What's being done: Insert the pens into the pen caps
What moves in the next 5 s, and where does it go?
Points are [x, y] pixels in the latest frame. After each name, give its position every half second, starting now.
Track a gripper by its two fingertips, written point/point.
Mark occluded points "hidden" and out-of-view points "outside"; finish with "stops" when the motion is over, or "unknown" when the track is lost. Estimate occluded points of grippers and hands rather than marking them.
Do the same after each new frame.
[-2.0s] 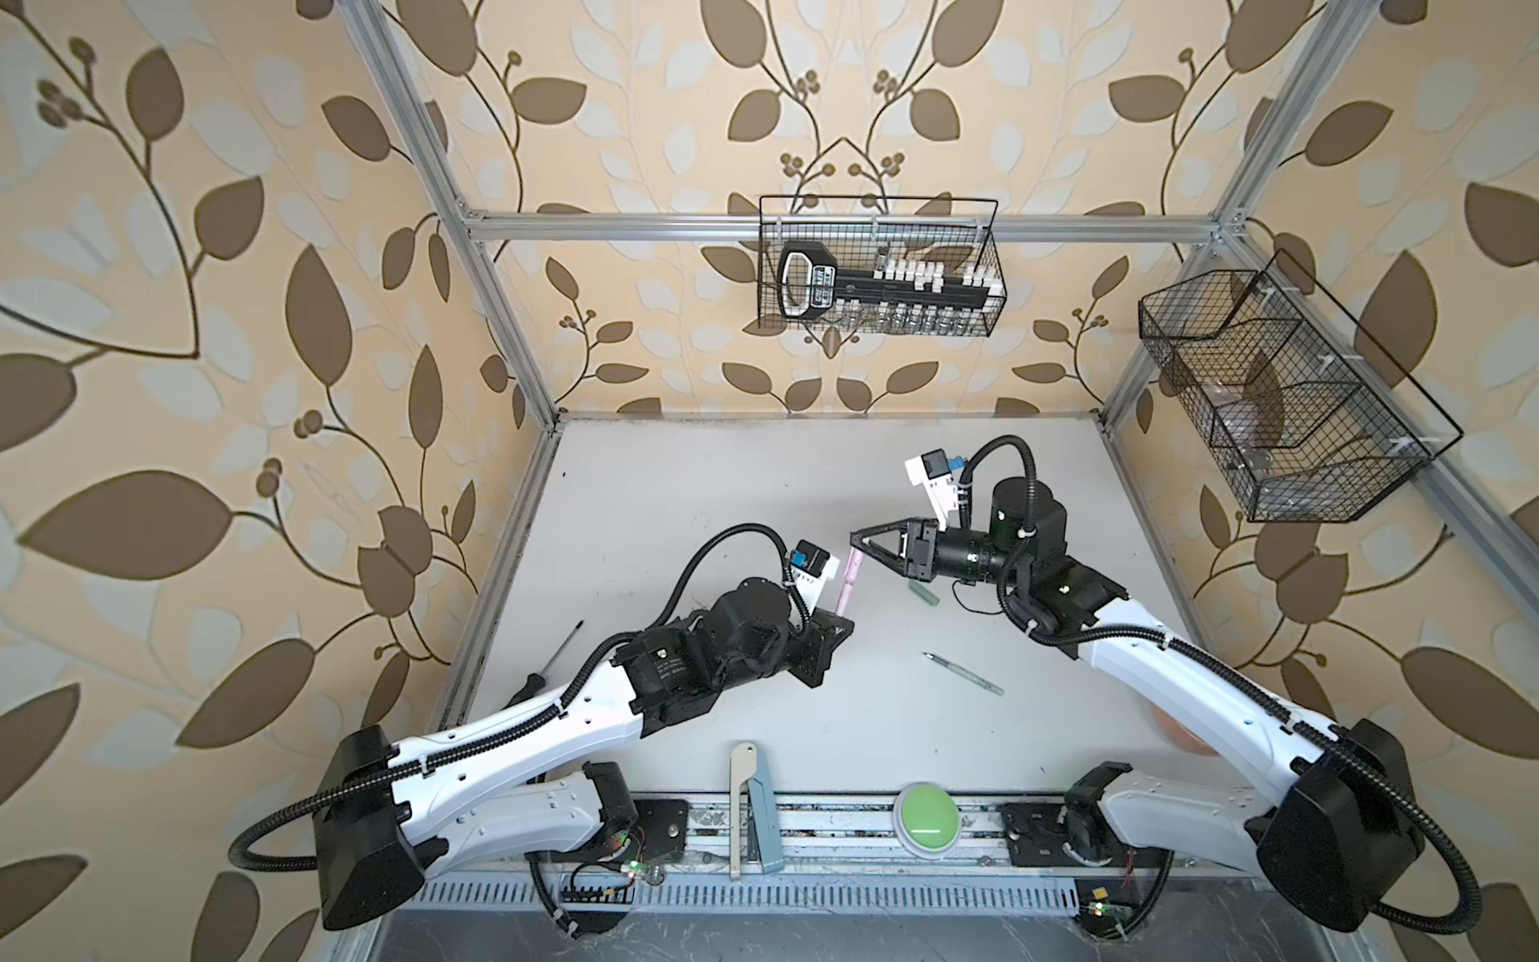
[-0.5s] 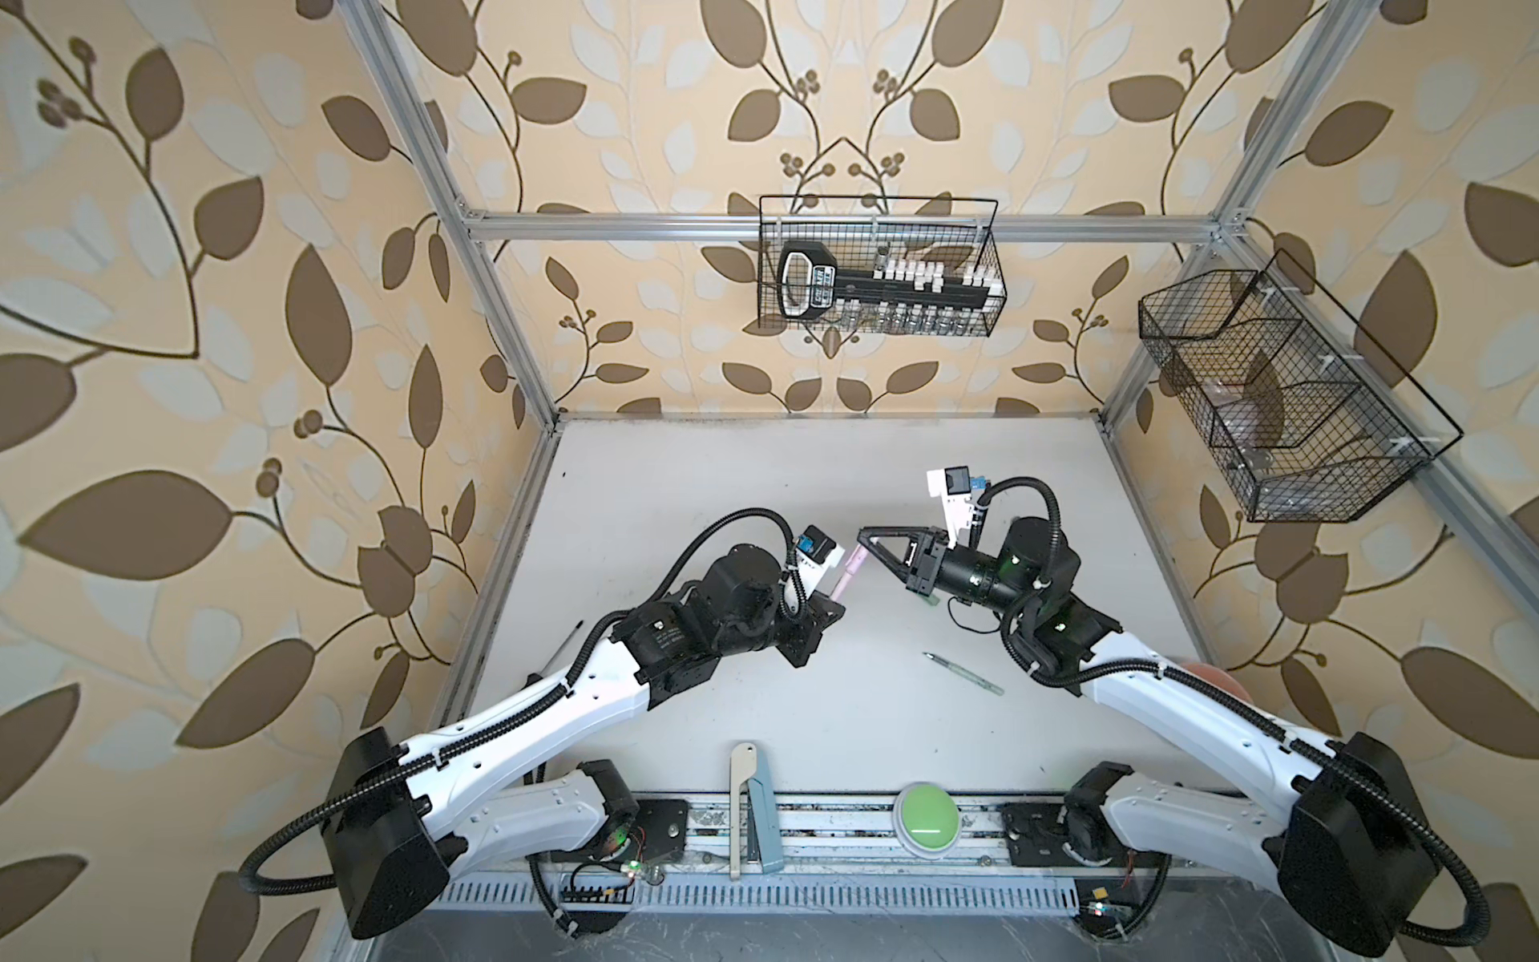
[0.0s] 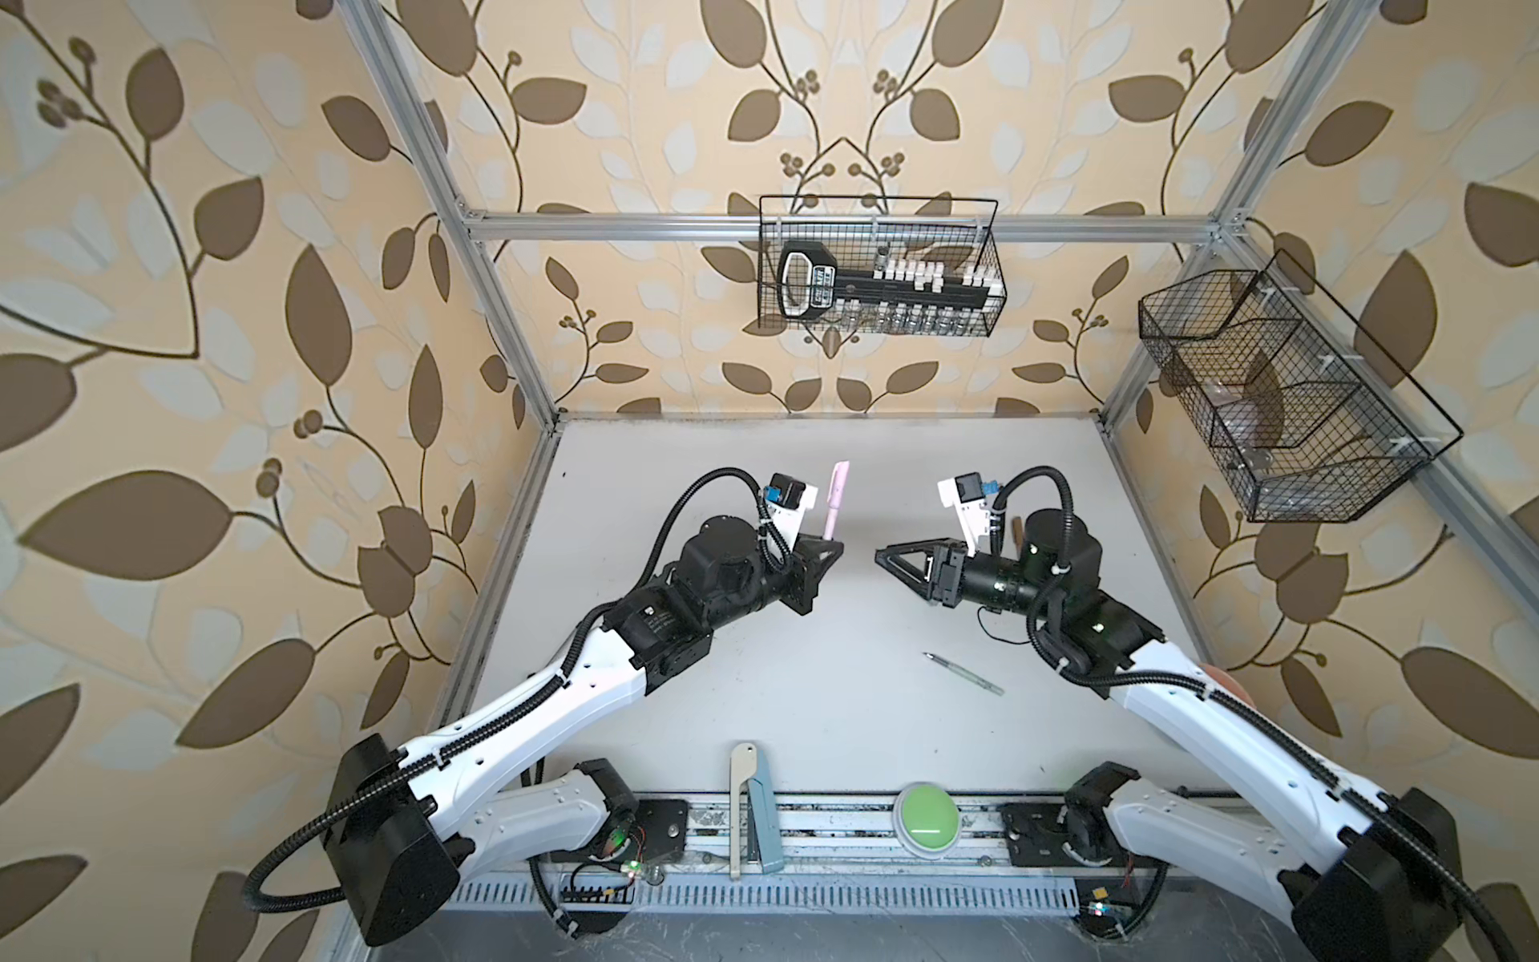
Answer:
pink pen with cap: [834, 507] [839, 536] [844, 546] [872, 522] [953, 557] [987, 571] stops
robot's left gripper: [835, 545]/[841, 548] [845, 578]/[850, 581] [850, 584]/[855, 586] [821, 575]/[862, 590] [749, 609]/[807, 618] [732, 620]/[791, 624] stops
robot's right gripper: [876, 556]/[886, 553] [846, 566]/[857, 558] [830, 541]/[837, 536] [846, 518]/[848, 517] [952, 540]/[956, 541] [981, 569]/[985, 569] [975, 555]/[996, 556] [969, 534]/[1001, 535] [940, 662]/[976, 657] [944, 667]/[984, 662] [946, 677]/[981, 671]

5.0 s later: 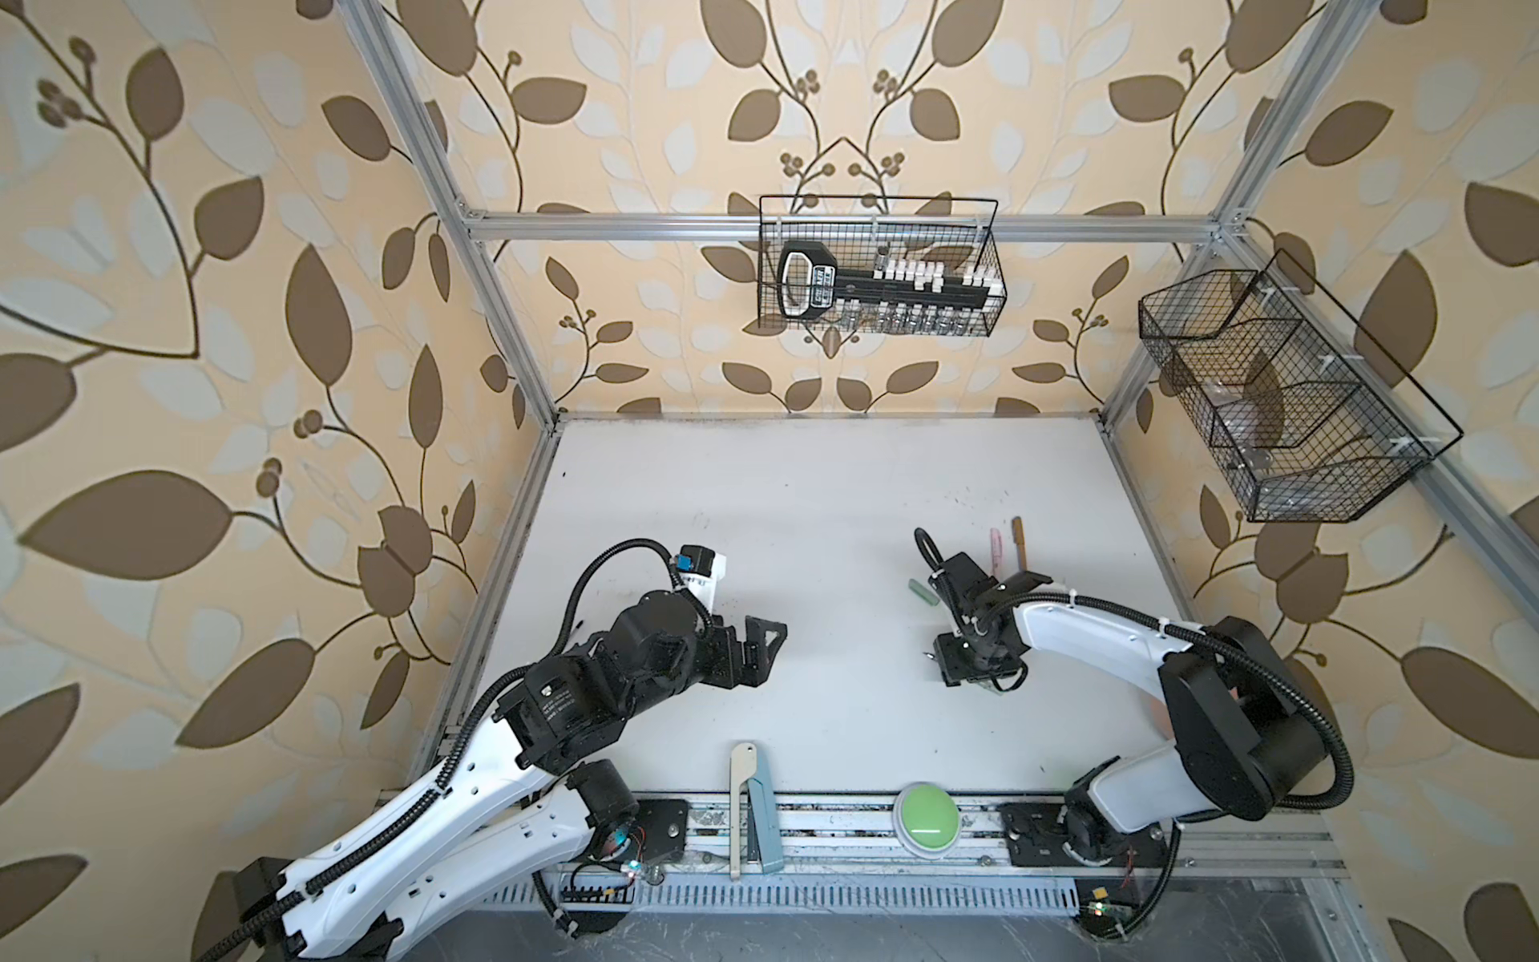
green pen: [964, 673] [953, 683] [895, 678] [873, 673] [869, 673] [868, 674] [866, 675] [866, 673] [866, 673] hidden hidden
robot's left gripper: [725, 622]/[785, 631] [727, 624]/[786, 633] [728, 626]/[788, 637] [737, 648]/[799, 660] [742, 634]/[803, 642] [736, 637]/[797, 643] [739, 647]/[801, 651] [801, 667]/[857, 673] [853, 686]/[892, 691] [854, 694]/[884, 696] [856, 693]/[865, 694]
robot's right gripper: [946, 677]/[980, 672] [931, 675]/[948, 673] [878, 648]/[883, 647] [857, 638]/[872, 638] [877, 687]/[903, 681] [877, 718]/[904, 709] [845, 736]/[867, 729] [932, 650]/[956, 653] [956, 649]/[981, 654] [946, 652]/[969, 657] [938, 659]/[960, 663]

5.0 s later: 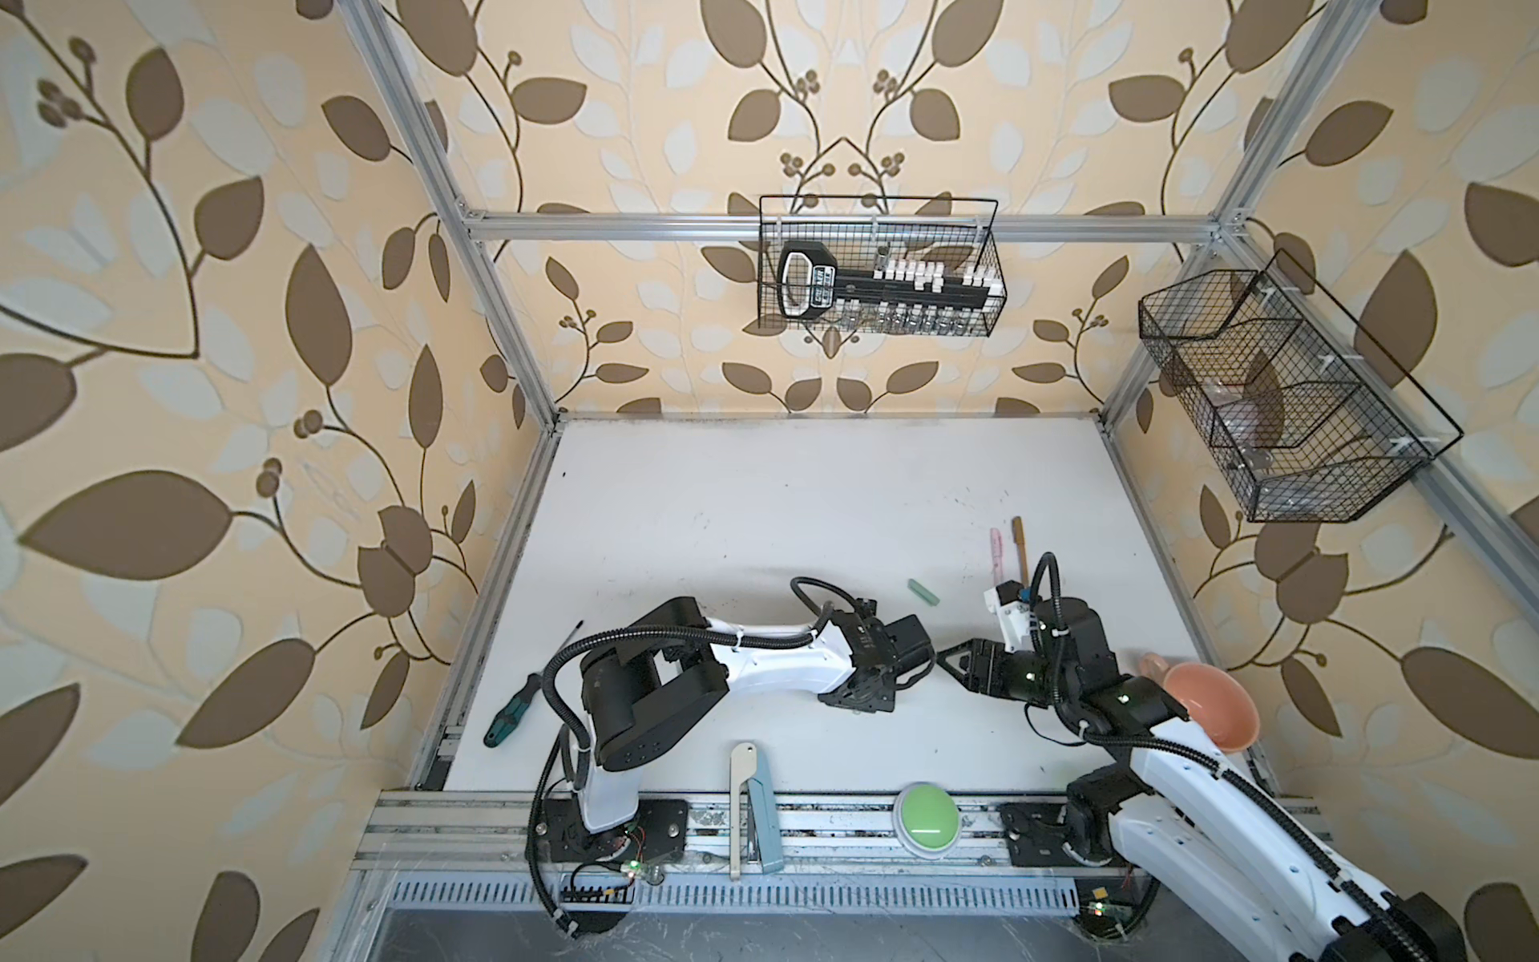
green pen: hidden hidden hidden hidden hidden hidden [872, 644] [867, 641] [858, 634] [847, 625] [833, 620]
robot's left gripper: [856, 693]/[865, 694] [860, 692]/[865, 693] [866, 687]/[871, 689] [868, 684]/[873, 685] [869, 681]/[873, 683] [852, 667]/[884, 675] [852, 642]/[884, 648] [866, 648]/[887, 653] [869, 647]/[885, 651] [868, 645]/[873, 647] [829, 644]/[835, 646]
robot's right gripper: [938, 658]/[960, 663] [908, 674]/[930, 677] [876, 657]/[897, 661] [866, 639]/[883, 644] [866, 639]/[874, 642] [871, 623]/[874, 624] [876, 595]/[878, 596] [865, 599]/[867, 600] [860, 598]/[862, 598] [861, 584]/[875, 586] [902, 571]/[936, 567]

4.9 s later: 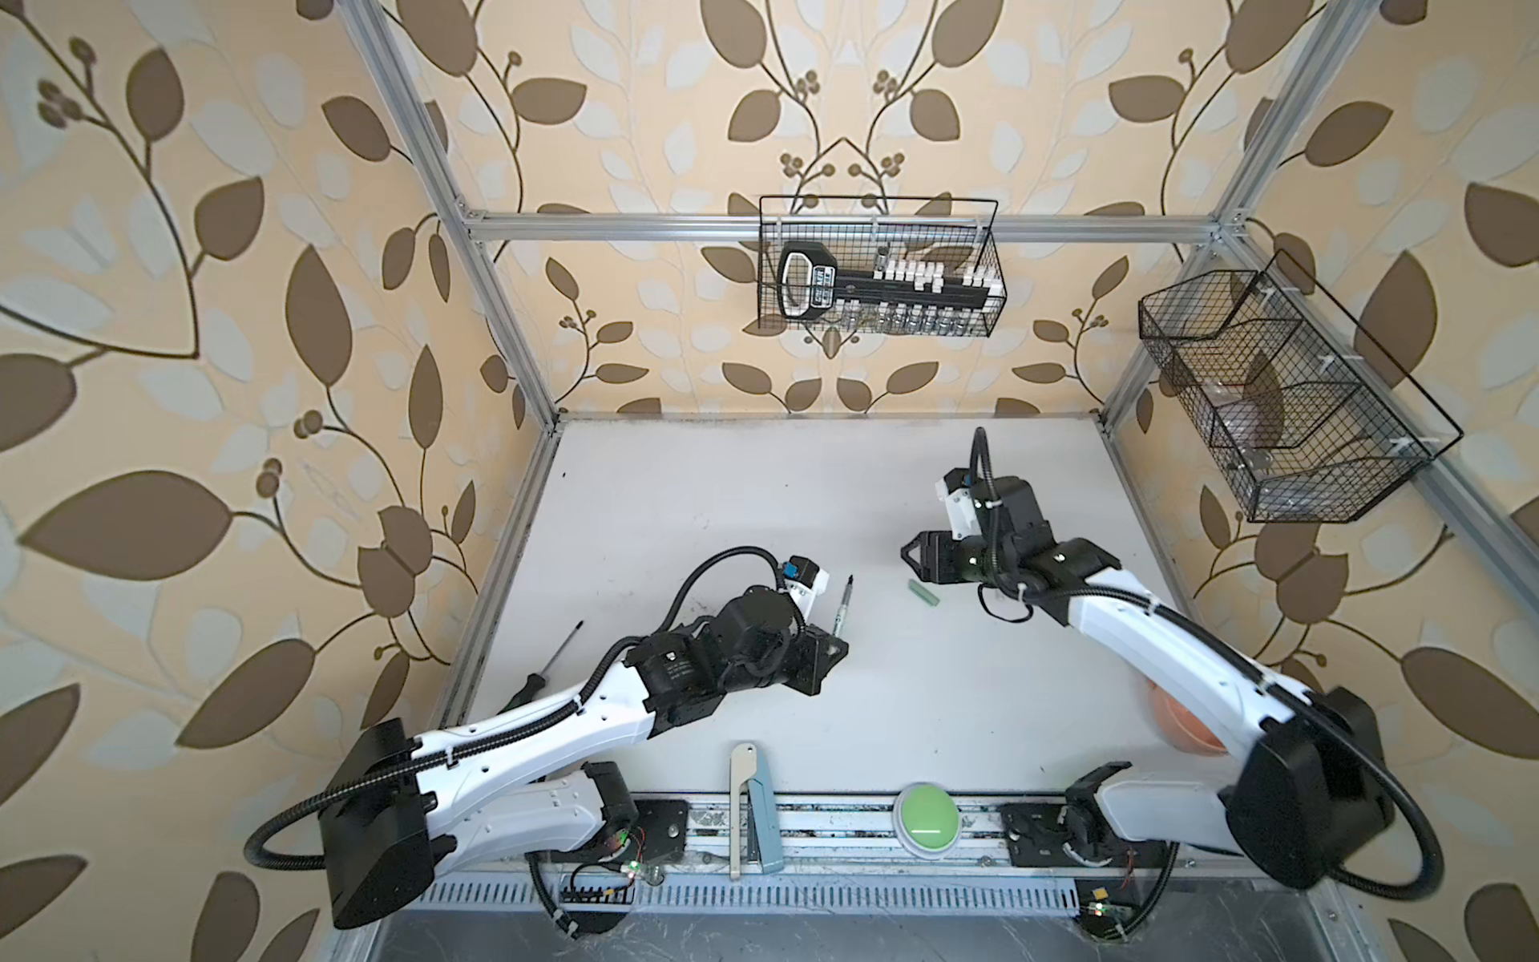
green pen: [839, 618] [815, 626] [801, 630] [801, 630] [801, 630] [809, 633] [842, 633] [868, 634] [877, 627] [880, 616] [880, 611]
green pen cap: [923, 592] [923, 592] [923, 592] hidden hidden hidden [916, 592] [916, 557] [912, 548] [915, 543] [914, 528]
robot's left gripper: [840, 647]/[845, 649] [806, 651]/[811, 653] [801, 657]/[807, 659] [801, 657]/[807, 659] [799, 659]/[804, 661] [806, 663]/[812, 665] [839, 659]/[845, 662] [863, 661]/[869, 664] [872, 652]/[878, 655] [876, 645]/[881, 648] [878, 640]/[883, 644]
robot's right gripper: [903, 552]/[935, 551] [910, 589]/[943, 579] [913, 599]/[939, 587] [910, 601]/[929, 592] [912, 601]/[926, 595] [913, 603]/[920, 601] [912, 596]/[917, 596] [912, 557]/[915, 558] [912, 548]/[915, 549] [914, 543]/[916, 544] [913, 532]/[915, 533]

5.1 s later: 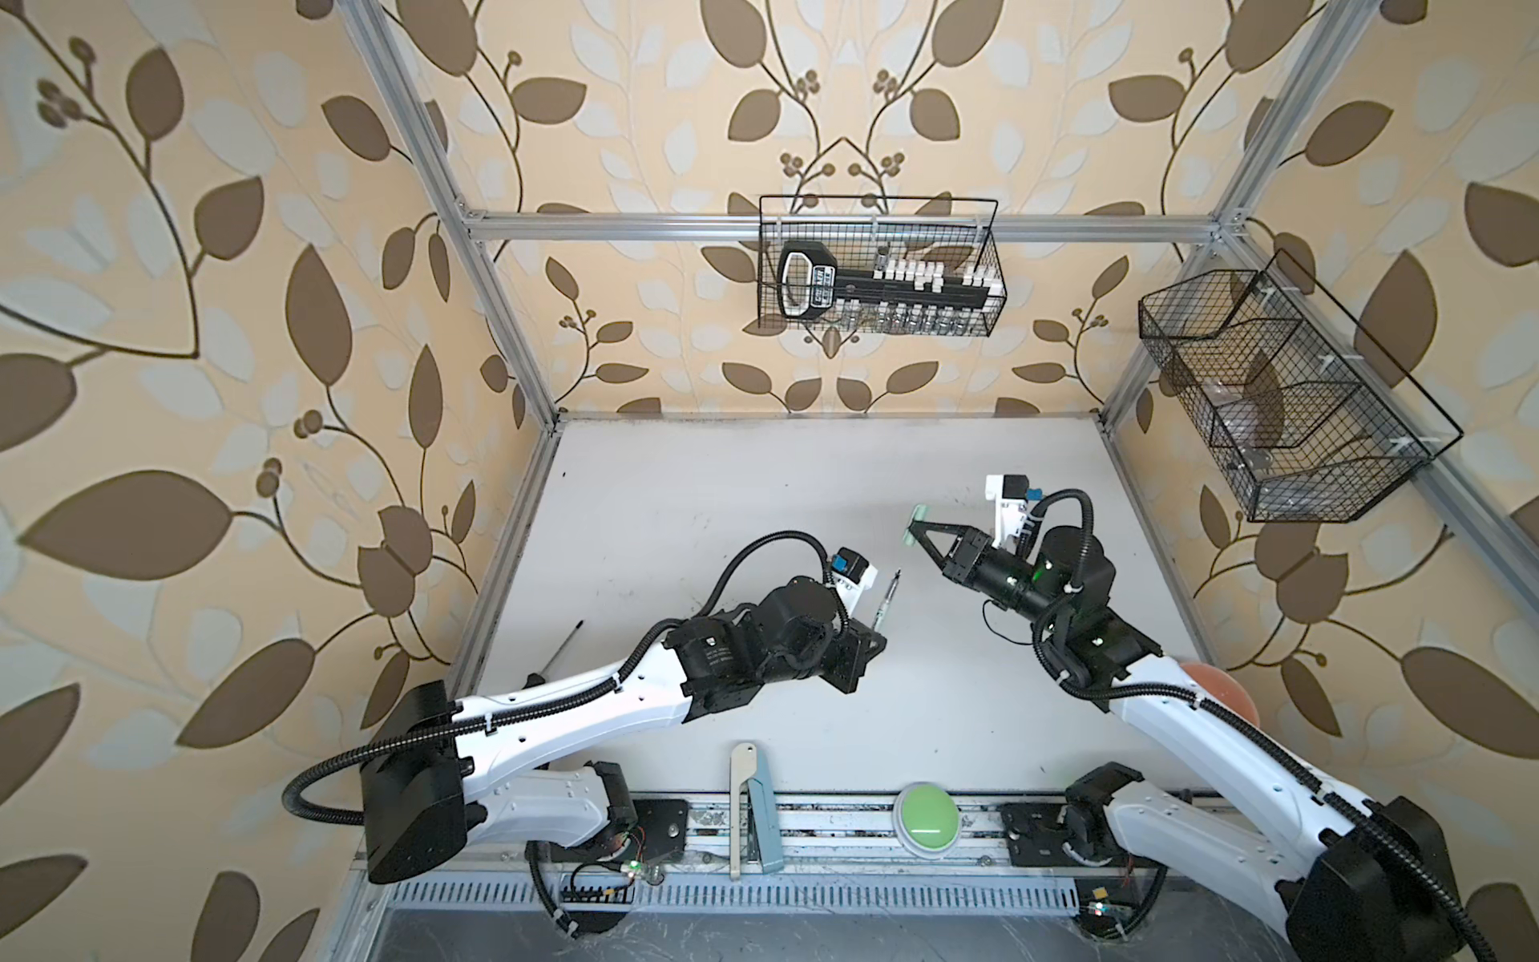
green pen cap: [914, 524] [904, 528] [898, 533] [897, 538] [895, 536] [893, 533] [892, 533] [892, 540] [891, 544] [887, 550] [881, 561]
robot's right gripper: [913, 526]/[915, 527] [901, 528]/[902, 529] [900, 529]/[902, 529] [895, 540]/[897, 541] [894, 541]/[895, 541] [891, 540]/[892, 540] [892, 533]/[894, 534] [891, 542]/[892, 543] [890, 548]/[891, 548] [885, 555]/[886, 555] [882, 563]/[883, 563]

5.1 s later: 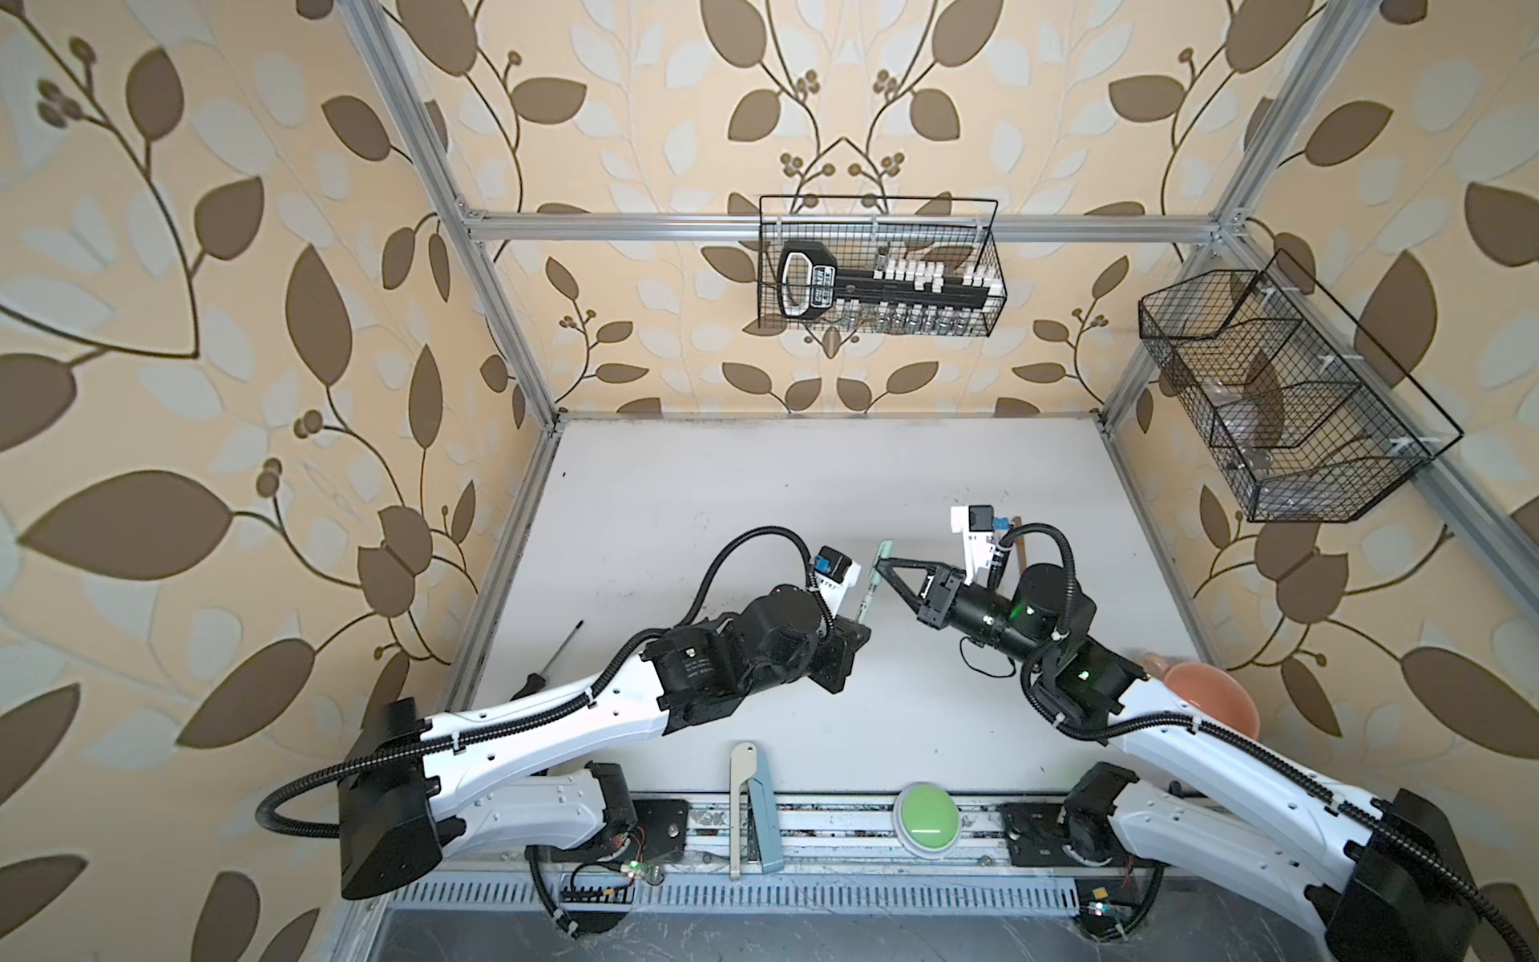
green pen: [863, 604] [861, 604] [861, 604] [860, 604] [859, 604] [855, 598] [851, 591] [853, 584] [850, 585] [846, 582] [851, 570]
robot's left gripper: [860, 628]/[866, 632] [858, 628]/[863, 631] [857, 628]/[863, 631] [857, 628]/[863, 631] [856, 629]/[862, 632] [856, 625]/[862, 629] [847, 603]/[853, 607] [846, 600]/[851, 604] [842, 594]/[847, 599] [838, 591]/[843, 595] [848, 580]/[853, 584]
robot's right gripper: [880, 564]/[881, 564] [875, 572]/[882, 571] [890, 549]/[900, 549] [869, 548]/[877, 547] [866, 555]/[874, 554] [868, 552]/[870, 551] [870, 541]/[871, 541] [871, 543]/[873, 543] [872, 544]/[873, 544] [866, 544]/[868, 544] [870, 529]/[871, 528]

